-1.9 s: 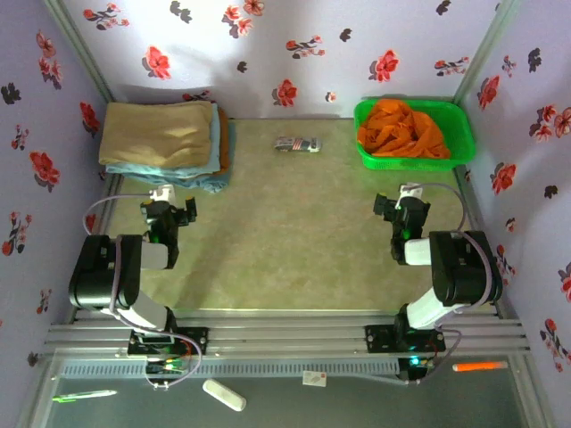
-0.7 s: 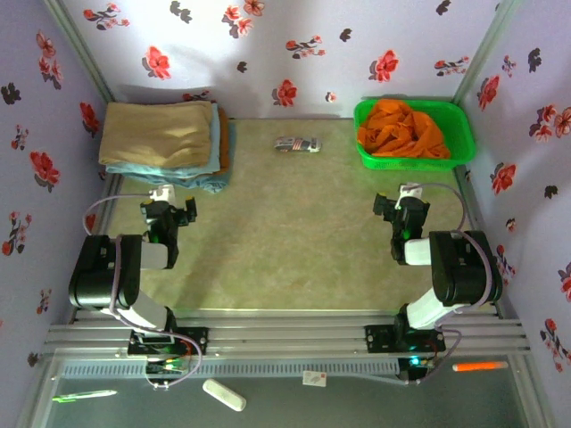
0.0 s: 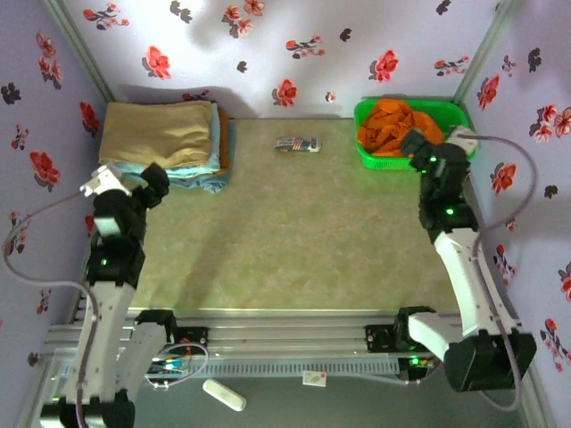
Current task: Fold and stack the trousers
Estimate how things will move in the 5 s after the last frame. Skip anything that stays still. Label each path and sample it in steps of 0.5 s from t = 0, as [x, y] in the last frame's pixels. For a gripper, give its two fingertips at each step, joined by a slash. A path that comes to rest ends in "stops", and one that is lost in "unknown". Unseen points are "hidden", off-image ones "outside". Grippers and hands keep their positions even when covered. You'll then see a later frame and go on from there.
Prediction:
orange trousers: [400, 133] [400, 133] [398, 133] [394, 132] [381, 103] [334, 187] [307, 236] [308, 230] [310, 225] [312, 188] [261, 205]
green plastic basket: [414, 134] [414, 134] [414, 134] [414, 134] [414, 134] [407, 139] [403, 142] [404, 141] [404, 140] [403, 140] [367, 160]
robot's left gripper: [122, 185]/[151, 165] [157, 234]/[175, 211] [168, 236]/[187, 214] [167, 225]/[187, 207] [174, 222]/[191, 209] [165, 223]/[186, 207] [212, 236]/[242, 232] [246, 252]/[275, 259] [266, 250]/[269, 251] [239, 209]/[244, 210] [170, 202]/[175, 201]
robot's right gripper: [418, 134]/[449, 153] [405, 110]/[429, 127] [388, 136]/[411, 147] [399, 137]/[399, 137] [383, 60]/[384, 60] [265, 166]/[294, 152] [372, 169]/[404, 181] [375, 174]/[395, 190] [378, 171]/[378, 172] [373, 117]/[374, 117] [290, 225]/[309, 220]

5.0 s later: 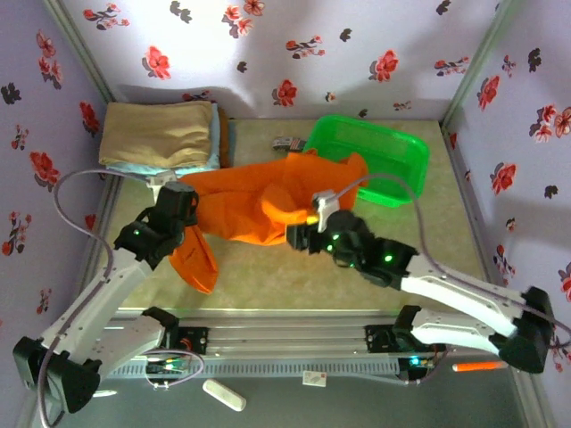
orange trousers: [261, 205] [262, 218] [265, 214] [268, 210] [269, 211] [262, 234] [267, 247] [267, 247] [268, 247] [273, 245] [296, 246]
green plastic basket: [367, 160] [358, 166] [357, 166] [356, 167] [356, 166] [357, 163] [359, 161] [369, 153] [377, 147] stops
robot's left gripper: [171, 202]/[176, 201] [164, 224]/[192, 213] [185, 224]/[218, 216] [185, 229]/[218, 221] [185, 228]/[216, 220] [183, 231]/[214, 223] [183, 232]/[215, 224] [183, 231]/[214, 223] [176, 248]/[206, 235] [200, 250]/[203, 248] [196, 247]/[200, 246]
robot's right gripper: [290, 223]/[309, 218] [365, 193]/[390, 211] [341, 164]/[365, 181] [334, 175]/[336, 176] [345, 120]/[346, 121] [307, 206]/[324, 208] [334, 217]/[336, 217] [395, 180]/[395, 180] [341, 219]/[359, 227] [346, 239]/[346, 240] [389, 223]/[404, 237]

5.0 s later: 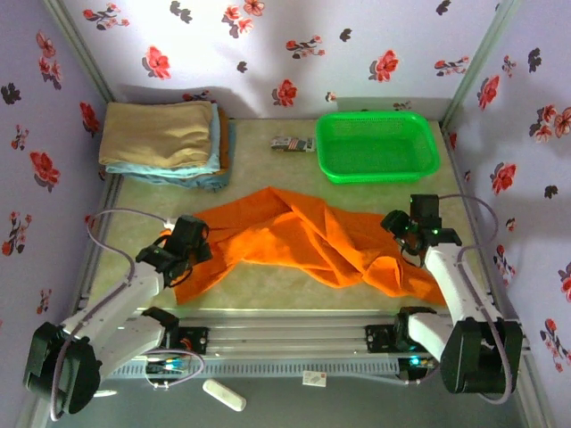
robot's left gripper: [196, 247]/[200, 246] [207, 234]/[237, 229] [243, 238]/[244, 238] [227, 248]/[227, 248] [198, 260]/[224, 257] [191, 238]/[221, 229] [200, 233]/[220, 225] [199, 229]/[221, 218] [198, 226]/[220, 215] [195, 228]/[213, 215] [182, 244]/[200, 228]
robot's right gripper: [389, 223]/[404, 237] [371, 226]/[389, 237] [349, 254]/[357, 255] [377, 222]/[378, 222] [386, 176]/[405, 185] [354, 224]/[374, 233] [390, 213]/[390, 214] [383, 179]/[397, 190] [311, 236]/[319, 236] [361, 216]/[361, 216] [455, 223]/[474, 241]

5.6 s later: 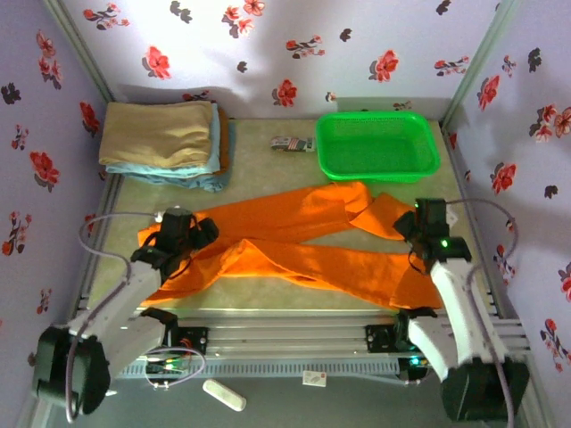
orange trousers: [287, 248] [287, 247] [288, 245] [287, 244] [288, 243] [291, 243] [307, 248] [310, 250] [310, 250] [310, 250] [304, 249]
robot's left gripper: [187, 239]/[210, 226] [185, 232]/[209, 217] [201, 227]/[201, 227] [166, 226]/[188, 204] [173, 220]/[176, 217] [195, 210]/[196, 209] [236, 284]/[269, 288] [178, 255]/[212, 240] [190, 280]/[210, 259] [199, 269]/[205, 260] [182, 246]/[182, 245]
robot's right gripper: [406, 223]/[421, 239] [360, 209]/[381, 226] [375, 221]/[375, 222] [380, 206]/[392, 217] [379, 202]/[394, 216] [379, 200]/[394, 214] [377, 200]/[392, 215] [376, 201]/[390, 216] stops

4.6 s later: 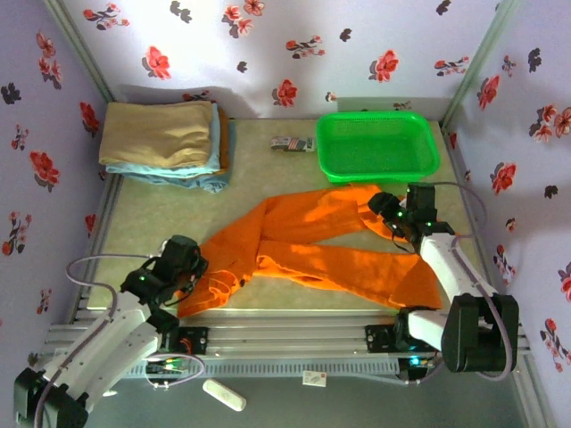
orange trousers: [310, 250] [302, 248] [282, 241] [283, 240] [283, 238] [284, 237] [284, 238] [283, 242] [282, 246] [286, 248] [281, 247]
robot's left gripper: [199, 266]/[202, 262] [174, 235]/[174, 234] [148, 181]/[149, 181] [112, 170]/[135, 160] [164, 242]/[186, 224] [176, 260]/[195, 241] [174, 258]/[191, 237] [166, 256]/[179, 234] [145, 240]/[154, 217] [193, 229]/[207, 211] [175, 239]/[182, 219]
robot's right gripper: [374, 203]/[387, 217] [374, 203]/[387, 216] [373, 204]/[386, 217] [373, 202]/[387, 216] [367, 203]/[380, 216] [289, 241]/[310, 241] [297, 264]/[302, 261] [326, 247]/[326, 247] [325, 289]/[331, 286] [345, 229]/[371, 231] [377, 208]/[396, 223]

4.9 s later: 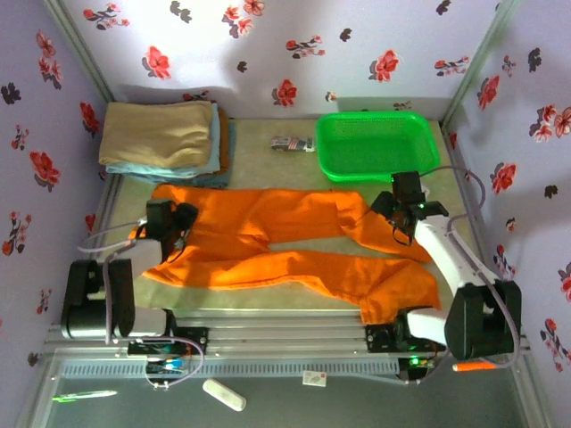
orange trousers: [283, 246] [272, 251] [272, 251] [276, 252] [282, 249] [285, 250] [285, 250] [285, 251] [283, 250] [282, 251] [281, 254]
robot's left gripper: [184, 231]/[192, 212] [167, 257]/[174, 235] [167, 261]/[175, 239] [168, 254]/[177, 232] [176, 246]/[186, 224] [226, 228]/[245, 216] [258, 239]/[276, 234] [251, 242]/[270, 237] [243, 237]/[260, 233] [230, 229]/[247, 224] [220, 212]/[236, 207]
robot's right gripper: [381, 206]/[403, 221] [356, 213]/[370, 225] [357, 214]/[358, 214] [398, 199]/[398, 199] [429, 185]/[431, 188] [416, 193]/[427, 207] [373, 237]/[381, 247] [378, 244]/[379, 244] [383, 222]/[384, 223] [386, 233]/[386, 233] [384, 250]/[384, 250]

